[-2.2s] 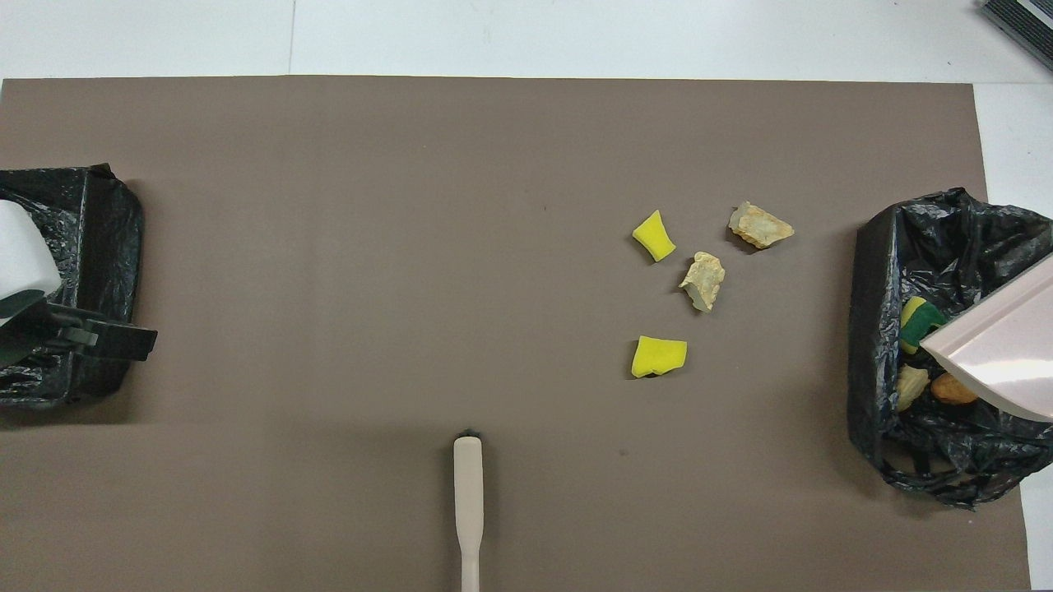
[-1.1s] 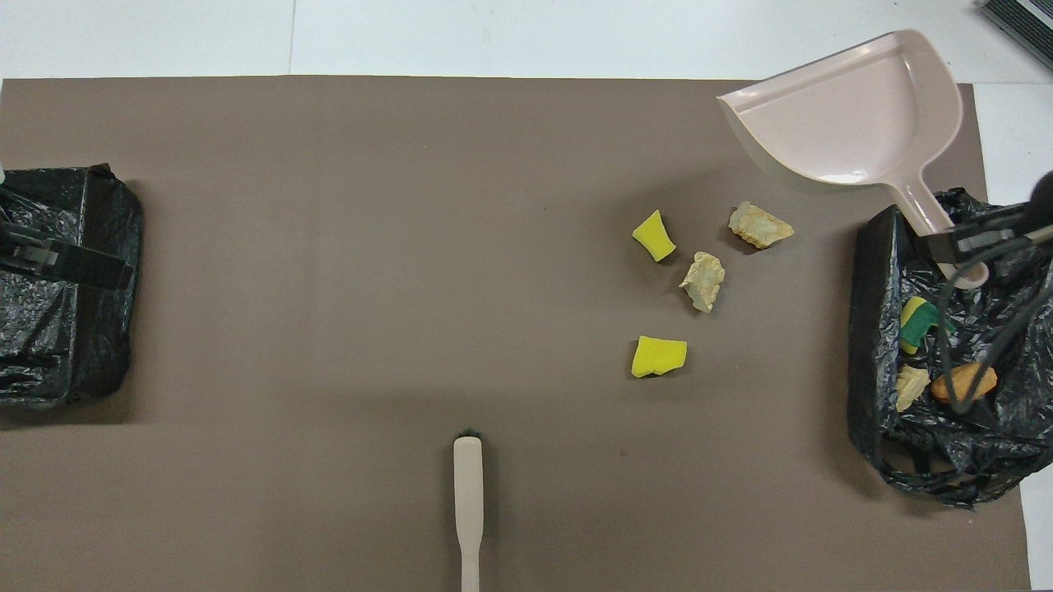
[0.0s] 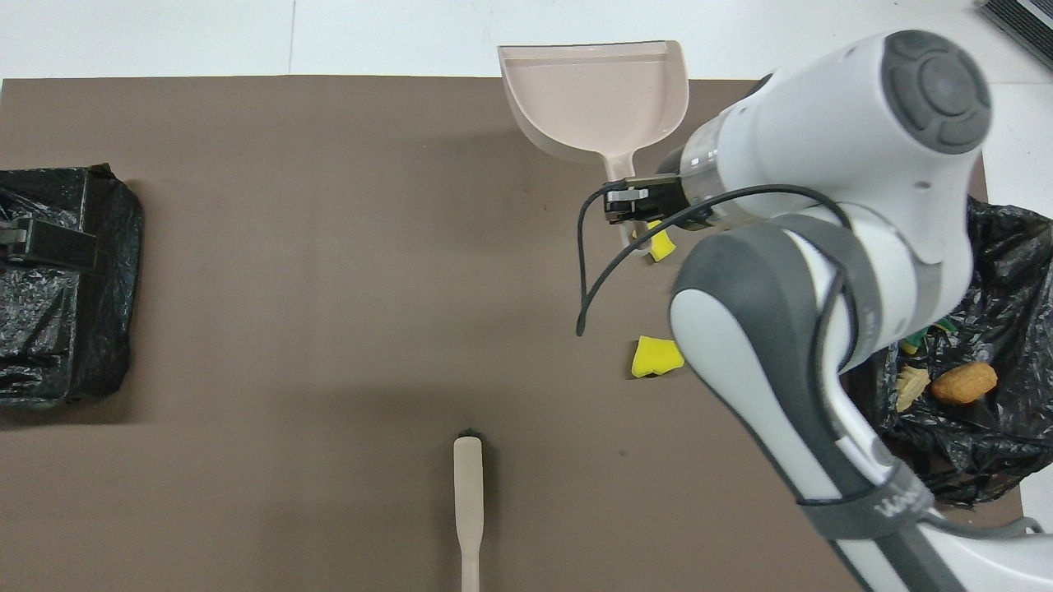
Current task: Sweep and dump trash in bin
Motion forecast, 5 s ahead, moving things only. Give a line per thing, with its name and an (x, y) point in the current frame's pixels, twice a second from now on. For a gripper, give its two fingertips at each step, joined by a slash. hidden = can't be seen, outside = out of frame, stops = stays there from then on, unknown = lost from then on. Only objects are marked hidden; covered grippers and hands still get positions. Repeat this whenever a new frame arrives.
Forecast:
beige dustpan: (597, 109) (484, 174) (471, 196) (465, 209) (461, 220) stops
robot's right gripper: (581, 227)/(556, 229) (520, 270)/(497, 273) (490, 288)/(468, 289) (479, 284)/(458, 282) (462, 312)/(440, 311) (479, 304)/(458, 304) (489, 304)/(448, 303) (550, 270)/(483, 265) (705, 223)/(626, 225) (787, 287)/(700, 295) (619, 379)/(541, 385)

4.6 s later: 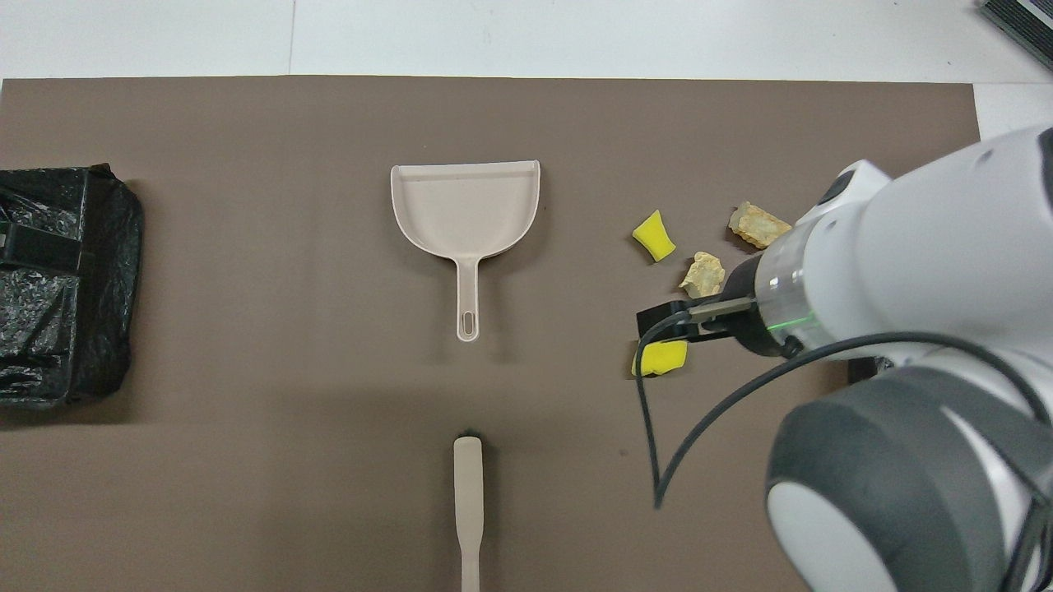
robot's left gripper: (76, 262)/outside (83, 264)/outside (84, 280)/outside (109, 301)/(18, 292) (202, 301)/(122, 285) (368, 290)/(294, 279) (449, 277)/(385, 264) (481, 297)/(420, 285) (489, 305)/(434, 299) (488, 306)/(437, 301) (475, 302)/(454, 300)
robot's right gripper: (741, 315)/(656, 325) (584, 400)/(509, 405) (531, 454)/(462, 449) (517, 536)/(446, 531) outside outside outside outside/(443, 590) outside/(445, 590) outside/(450, 590) outside/(455, 590)

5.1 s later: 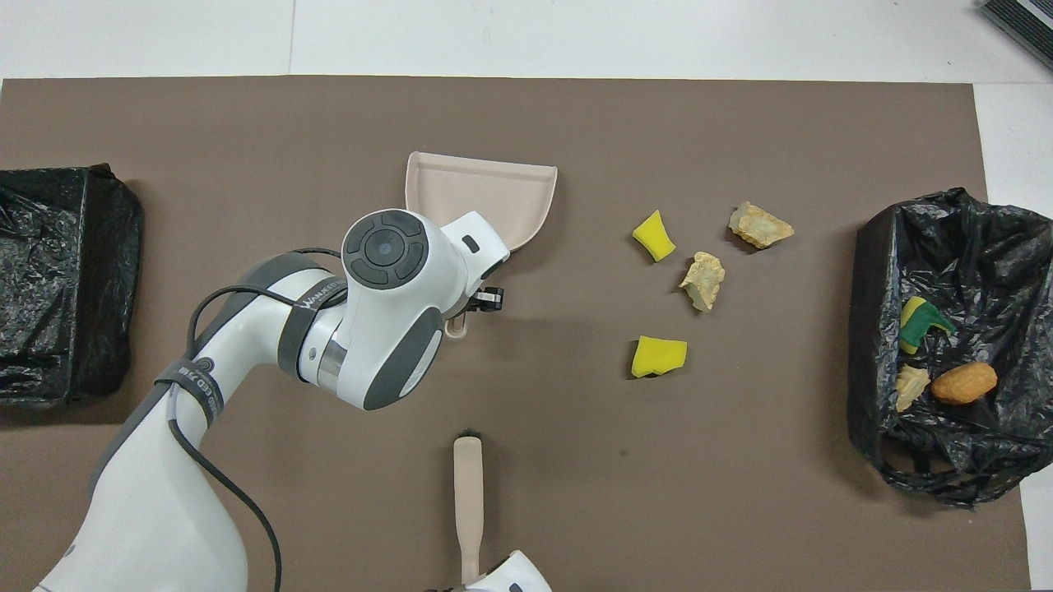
beige dustpan: (477, 215) (438, 215) (399, 227) (381, 266) (413, 312) (455, 334) (478, 338) (498, 351) (508, 372) (507, 377) (494, 381)
beige hand brush: (469, 518) (475, 519) (479, 520) (477, 516) (497, 503) (553, 472) (638, 428) (762, 372) (852, 301) (852, 266) (833, 260)
robot's left gripper: (471, 299)/(450, 296) (395, 295)/(375, 285) (296, 289)/(281, 270) (273, 319)/(264, 297) (312, 359)/(305, 337) (368, 375)/(360, 354) (403, 389)/(393, 369) (415, 408)/(407, 388) (418, 418)/(409, 396) (411, 429)/(402, 408) (404, 439)/(393, 419)
robot's right gripper: outside/(455, 590) outside/(458, 590) (483, 590)/(465, 590) (482, 590)/(464, 588) (498, 584)/(478, 583) (587, 546)/(566, 547) (722, 478)/(702, 484) (875, 412)/(855, 421) (901, 350)/(883, 359) (894, 314)/(876, 321) (875, 309)/(857, 315)

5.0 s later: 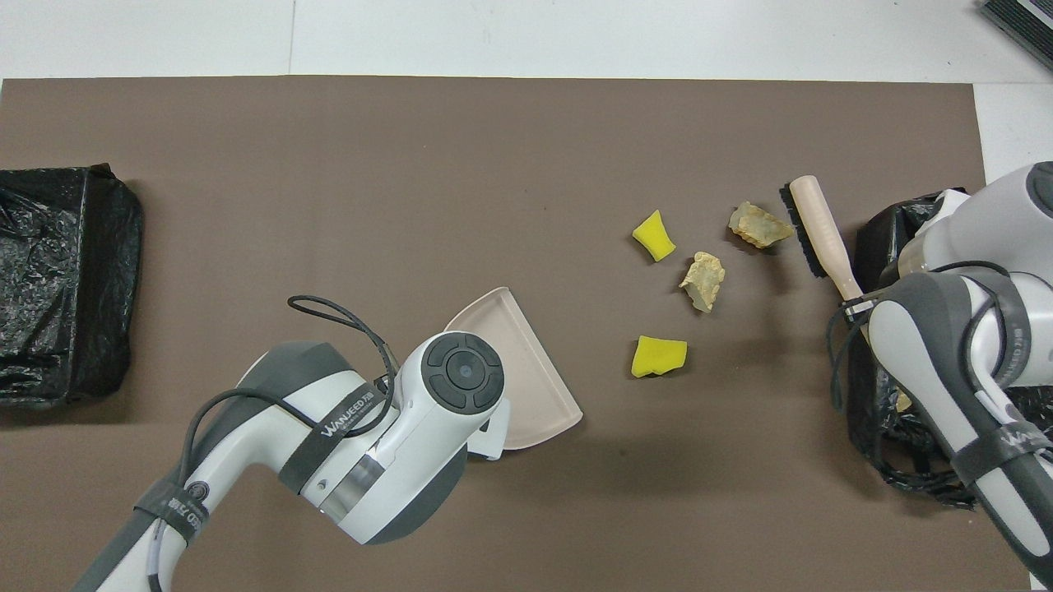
beige hand brush: (833, 260) (825, 261) (803, 263) (770, 275) (734, 294) (694, 298) (667, 302) (650, 308) (613, 324) (574, 350) (571, 352)
small yellow sponge piece: (653, 235) (653, 235) (653, 235) (653, 235) (636, 240) (605, 244) (582, 243) (572, 240) (558, 235) (555, 241) (553, 243)
ridged bread piece: (703, 281) (703, 281) (703, 281) (703, 281) (687, 298) (657, 306) (631, 309) (614, 315) (582, 327) hidden hidden
pale bread chunk: (760, 225) (760, 223) (744, 223) (714, 227) (674, 248) (635, 260) (610, 263) (595, 265) (569, 274) (562, 284) (558, 289)
robot's right gripper: (874, 309)/(856, 314) (859, 310)/(841, 314) (839, 311)/(822, 316) (808, 322)/(792, 328) (770, 347)/(755, 355) (735, 345)/(720, 352) (707, 353)/(691, 359) (676, 367)/(660, 373) (640, 386)/(624, 392) (599, 416)/(581, 419) (591, 422)/(573, 426)

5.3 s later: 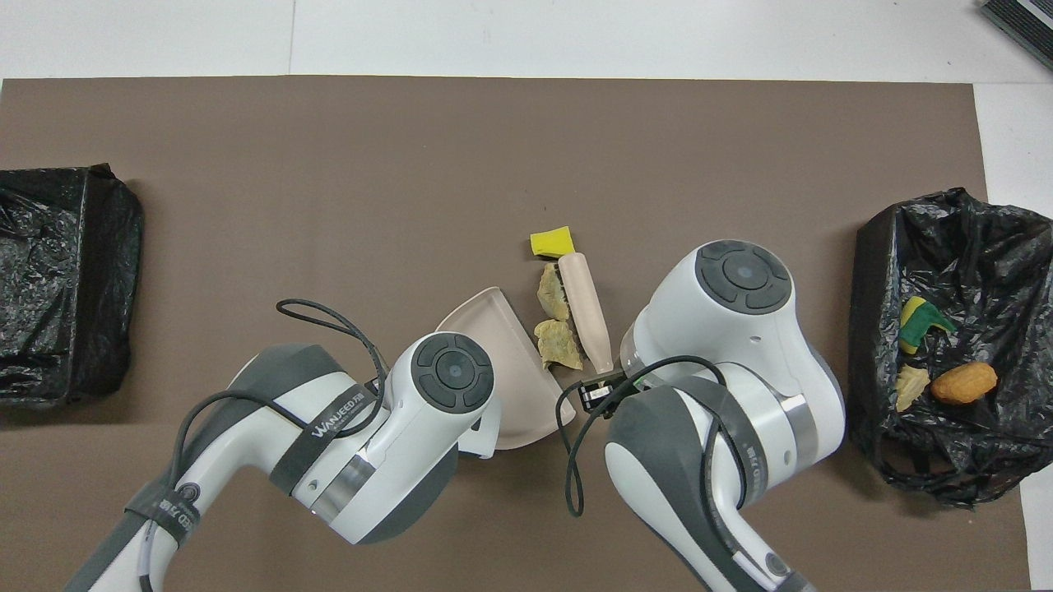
beige dustpan: (485, 380) (485, 377) (485, 377) (485, 377) (485, 374) (483, 371) (482, 368) (482, 368) (484, 350) (480, 341) (470, 326)
beige hand brush: (592, 337) (697, 309) (720, 351) (724, 375) (675, 370) (637, 366) (608, 362) (577, 347) (552, 350) (592, 337) (659, 291)
large yellow sponge piece: hidden (658, 355) (658, 355) (658, 355) (630, 357) (599, 361) (573, 359) (536, 343) (520, 338) (516, 330) (504, 319)
ridged bread piece: (558, 344) (558, 344) (558, 344) (558, 344) (558, 344) (556, 344) (542, 339) (508, 326) (499, 303) (492, 296) (482, 283)
pale bread chunk: (558, 289) (558, 289) (558, 289) (558, 289) (558, 289) (558, 289) (554, 287) (538, 280) (559, 279) stops
robot's left gripper: (397, 443)/(385, 424) (397, 441)/(385, 421) (396, 440)/(385, 421) (397, 440)/(385, 420) (397, 438)/(385, 419) (394, 435)/(382, 415) (394, 435)/(382, 416) (395, 435)/(382, 415) (402, 409)/(391, 390) (390, 405)/(379, 386) (369, 380)/(361, 360)
robot's right gripper: (623, 404)/(605, 408) (738, 370)/(721, 374) (752, 422)/(734, 424) (740, 439)/(722, 441) (693, 427)/(676, 429) (643, 423)/(626, 424) (615, 426)/(598, 426) (587, 410)/(570, 410) (551, 421)/(534, 421) (617, 401)/(600, 403) (693, 344)/(676, 349)

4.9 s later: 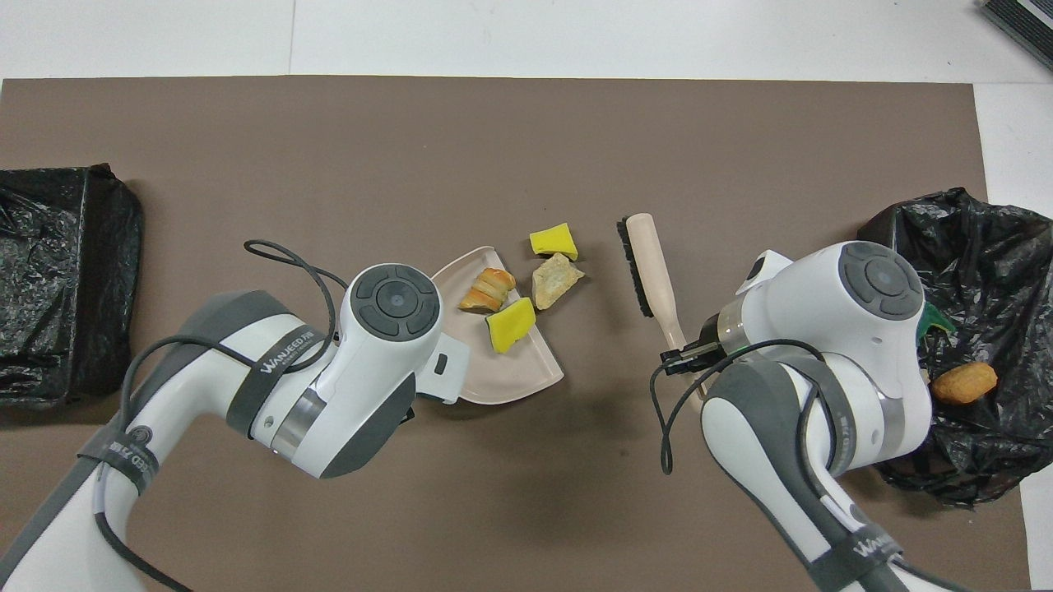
beige dustpan: (477, 334) (453, 308) (439, 291) (447, 294) (448, 294) (465, 298) (466, 296) (452, 292) (437, 289) (332, 282) (181, 282)
beige hand brush: (660, 299) (657, 270) (648, 259) (618, 275) (584, 283) (550, 286) (531, 288) (535, 290) (566, 285) (621, 294) (568, 324)
small yellow sponge piece: (553, 240) (553, 240) (553, 240) (553, 240) (537, 243) (507, 243) (486, 241) (479, 240) (466, 238) (367, 228) (223, 227)
large yellow sponge piece: (510, 324) (490, 305) (477, 291) (483, 294) (485, 294) (464, 299) (458, 309) (448, 309) (431, 307) (324, 302) (172, 304)
ridged bread piece: (487, 289) (470, 268) (460, 253) (467, 256) (469, 257) (461, 261) (453, 266) (445, 265) (432, 261) (330, 252) (183, 251)
pale bread chunk: (556, 281) (556, 281) (556, 281) (556, 281) (541, 284) (512, 299) (498, 305) (491, 307) (479, 306) (377, 305) (226, 307)
robot's left gripper: (381, 393)/(370, 373) (339, 341)/(333, 320) (333, 325)/(328, 304) (338, 325)/(333, 304) (339, 326)/(334, 305) (353, 327)/(348, 306) (363, 325)/(359, 304) (348, 316)/(344, 296) (324, 313)/(321, 291) (208, 307)/(206, 283) (39, 308)/(37, 283)
robot's right gripper: (688, 360)/(672, 364) (698, 312)/(683, 320) (674, 312)/(658, 319) (648, 325)/(632, 330) (611, 334)/(595, 337) (573, 340)/(556, 342) (546, 346)/(529, 347) (559, 347)/(542, 349) (608, 345)/(590, 347) (665, 359)/(646, 361) (585, 393)/(565, 394)

